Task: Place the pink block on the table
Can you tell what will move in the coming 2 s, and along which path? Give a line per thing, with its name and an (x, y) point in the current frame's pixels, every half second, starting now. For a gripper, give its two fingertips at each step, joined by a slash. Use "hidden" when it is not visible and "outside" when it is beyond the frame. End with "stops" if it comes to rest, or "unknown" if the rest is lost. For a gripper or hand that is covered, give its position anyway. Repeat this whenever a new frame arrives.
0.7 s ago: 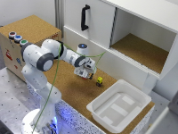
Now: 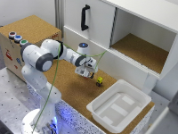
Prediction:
gripper: (89, 73)/(86, 72) (88, 63)/(84, 62) (83, 57)/(80, 57) (82, 64)/(79, 63) (83, 69)/(80, 68)

